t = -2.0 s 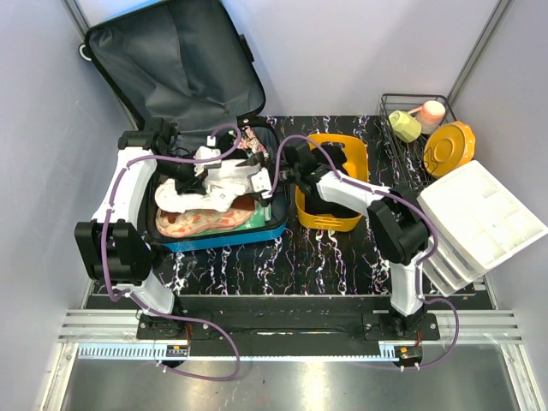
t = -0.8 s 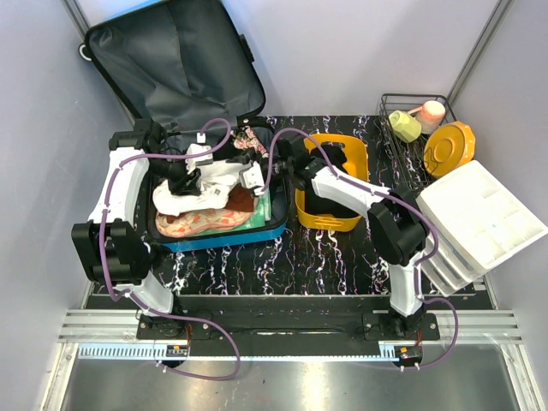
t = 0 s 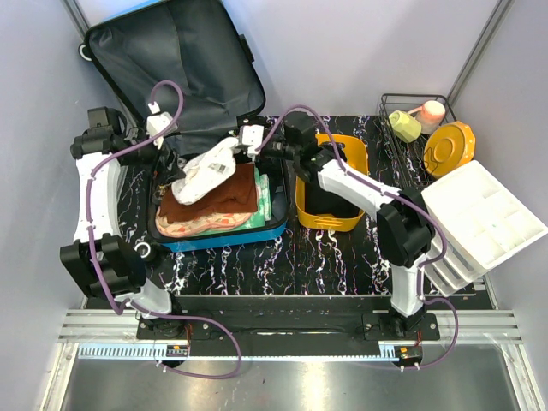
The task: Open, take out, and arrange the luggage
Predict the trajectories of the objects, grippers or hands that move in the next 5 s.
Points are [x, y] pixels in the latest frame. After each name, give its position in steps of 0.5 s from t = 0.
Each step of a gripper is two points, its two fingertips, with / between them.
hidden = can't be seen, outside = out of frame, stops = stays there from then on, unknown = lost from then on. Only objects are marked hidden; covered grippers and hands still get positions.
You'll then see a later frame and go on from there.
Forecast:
white garment: [206, 171] [263, 134] [309, 125] [332, 135] [330, 157] [330, 171] stops
robot's left gripper: [169, 153]/[185, 174] [169, 144]/[187, 161] [177, 142]/[195, 158] [179, 146]/[196, 162] [180, 152]/[197, 167] [207, 181]/[217, 204] [217, 188]/[221, 205] [226, 185]/[230, 209] [240, 192]/[242, 216] [237, 193]/[238, 194] [228, 185]/[228, 185]
robot's right gripper: [233, 141]/[233, 141] [284, 101]/[284, 101] [338, 90]/[338, 90] [340, 126]/[340, 126] [329, 186]/[329, 186] [304, 197]/[321, 175] [301, 193]/[318, 170] [283, 191]/[294, 165] [287, 186]/[299, 160] [282, 182]/[292, 155] [265, 187]/[266, 157]

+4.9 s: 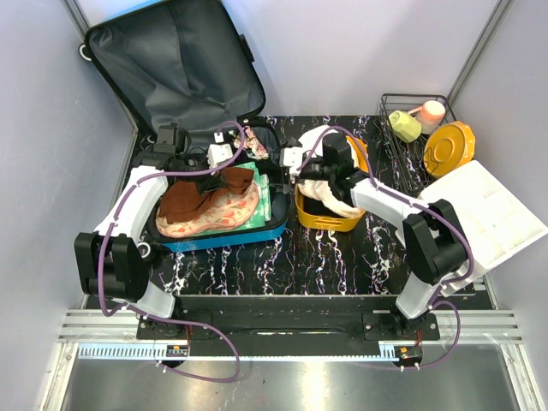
brown towel: [202, 192] [199, 192] [196, 192] [211, 188] [222, 188] [238, 196] [301, 224] [327, 209] [327, 182] stops
robot's left gripper: [229, 184]/[229, 184] [226, 185]/[226, 185] [225, 184]/[225, 184] [228, 164]/[228, 164] [237, 168]/[237, 168] [250, 169]/[252, 180] [246, 160]/[256, 186] [247, 160]/[258, 184] [233, 159]/[248, 179] [218, 178]/[232, 197] [209, 193]/[216, 212]
robot's right gripper: [268, 184]/[271, 153] [243, 196]/[239, 166] [233, 166]/[233, 166] [244, 164]/[249, 130] [255, 186]/[256, 153] [265, 163]/[265, 163] [321, 184]/[321, 184] [340, 171]/[340, 171] [348, 143]/[348, 143] [332, 149]/[339, 130] [322, 164]/[333, 143]

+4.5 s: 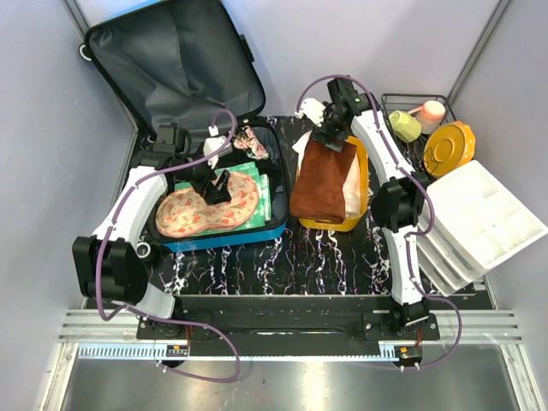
peach patterned fabric: [208, 207] [214, 200] [220, 192] [229, 186] [256, 188] [278, 190] [279, 190] [309, 174] [330, 168] [329, 173] [328, 177]
robot's left gripper: [217, 179]/[231, 198] [210, 193]/[216, 212] [214, 199]/[214, 199] [226, 178]/[226, 178] [277, 171]/[279, 179] [223, 154]/[236, 178] [219, 171]/[233, 193] [220, 166]/[234, 187] [221, 164]/[236, 182] [219, 168]/[234, 186] [214, 163]/[230, 178]
robot's right gripper: [332, 149]/[339, 129] [321, 166]/[331, 146] [338, 201]/[347, 183] [323, 158]/[335, 134] [345, 145]/[363, 125] [302, 186]/[303, 157] [288, 194]/[285, 179] [299, 165]/[299, 165] [337, 157]/[337, 157] [320, 160]/[331, 162] [289, 140]/[311, 127]

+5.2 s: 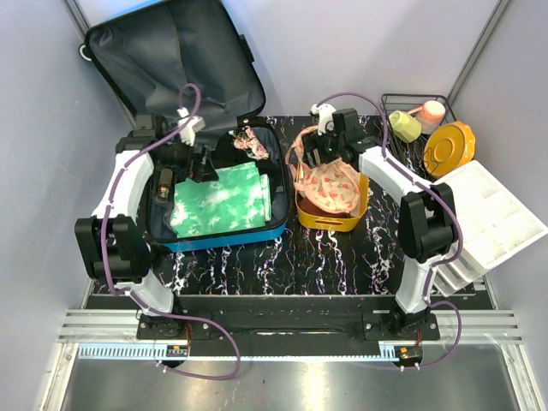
robot's left gripper: [200, 168]/[218, 177] [172, 201]/[191, 197] [170, 200]/[191, 196] [195, 209]/[202, 218] [221, 215]/[224, 230] [221, 215]/[221, 215] [215, 189]/[215, 189] [188, 186]/[201, 191] [167, 195]/[185, 189] [177, 207]/[198, 199] [190, 204]/[201, 198]
robot's right gripper: [304, 160]/[324, 151] [305, 162]/[326, 155] [302, 159]/[323, 151] [285, 171]/[301, 157] [282, 168]/[298, 153] [282, 170]/[298, 153] [271, 188]/[277, 163] [256, 181]/[267, 164] [249, 196]/[257, 187] [254, 200]/[261, 192] [254, 200]/[261, 192]

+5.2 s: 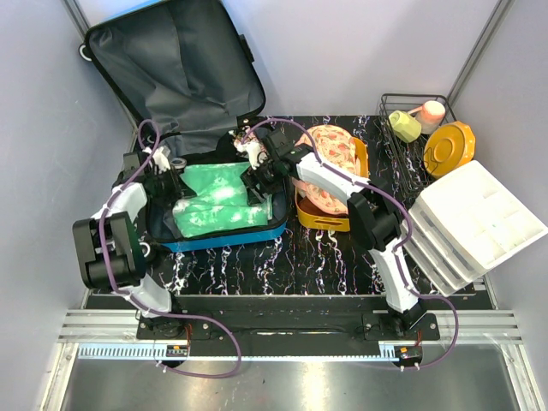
green tie-dye cloth: [222, 199] [228, 197] [234, 197] [236, 196] [236, 197] [236, 197] [236, 199] [235, 200] [233, 194] [243, 173] [280, 172]
black garment with floral print: [232, 159] [232, 159] [231, 159] [230, 158] [230, 158] [230, 159] [227, 159] [225, 160] [224, 162] [224, 172] [226, 175]
robot's left gripper: [193, 194]/[194, 194] [205, 181]/[207, 184] [223, 177]/[224, 181] [226, 178]/[226, 183] [212, 158]/[223, 189] [212, 170]/[223, 193] [213, 185]/[214, 186] [212, 189]/[213, 190] [212, 184]/[213, 185] [184, 110]/[211, 135] [181, 107]/[210, 126]
robot's right gripper: [250, 204]/[262, 192] [267, 165]/[275, 141] [246, 177]/[242, 145] [241, 183]/[236, 159] [238, 171]/[238, 171] [238, 170]/[238, 170] [239, 177]/[237, 163] [241, 185]/[238, 153] [236, 179]/[236, 176] [253, 151]/[254, 148] [297, 148]/[299, 146]

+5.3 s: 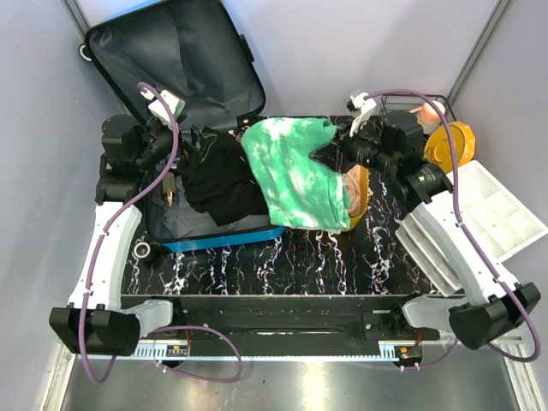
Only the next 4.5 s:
green tie-dye cloth: [300, 173] [324, 166] [330, 164] stops
robot's left gripper: [187, 115]/[215, 134] [191, 123]/[218, 141] [196, 164]/[218, 175] [211, 162]/[227, 177] [232, 188]/[243, 202] [204, 191]/[205, 191] [197, 194]/[198, 195] [202, 184]/[203, 185] [224, 176]/[225, 177] [231, 175]/[231, 176]
robot's right gripper: [313, 152]/[316, 151] [344, 143]/[347, 144] [344, 118]/[367, 114] [319, 162]/[332, 160] [316, 156]/[334, 153] [265, 141]/[281, 130] [242, 160]/[257, 151] [242, 166]/[242, 166] [244, 154]/[256, 156] [236, 154]/[252, 154]

